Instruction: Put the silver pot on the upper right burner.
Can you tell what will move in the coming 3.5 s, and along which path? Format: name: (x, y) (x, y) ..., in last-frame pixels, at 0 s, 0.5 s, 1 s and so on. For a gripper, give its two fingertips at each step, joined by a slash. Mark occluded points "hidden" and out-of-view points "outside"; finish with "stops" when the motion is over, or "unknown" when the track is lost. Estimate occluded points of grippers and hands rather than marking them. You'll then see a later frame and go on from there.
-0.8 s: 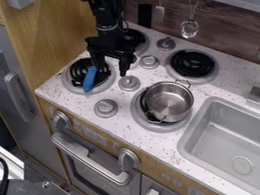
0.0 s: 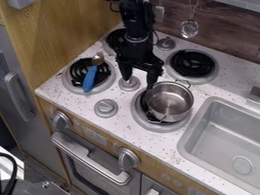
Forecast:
silver pot: (169, 102) (169, 102) (165, 105) (181, 92) (192, 72) (198, 54) (194, 57) (192, 59)
black robot gripper: (126, 80)/(149, 89) (129, 96)/(149, 103) (135, 103)/(144, 107) (158, 94)/(162, 95) (170, 74)/(174, 75) (175, 56)/(180, 57) (169, 57)/(182, 57) (154, 55)/(177, 56)

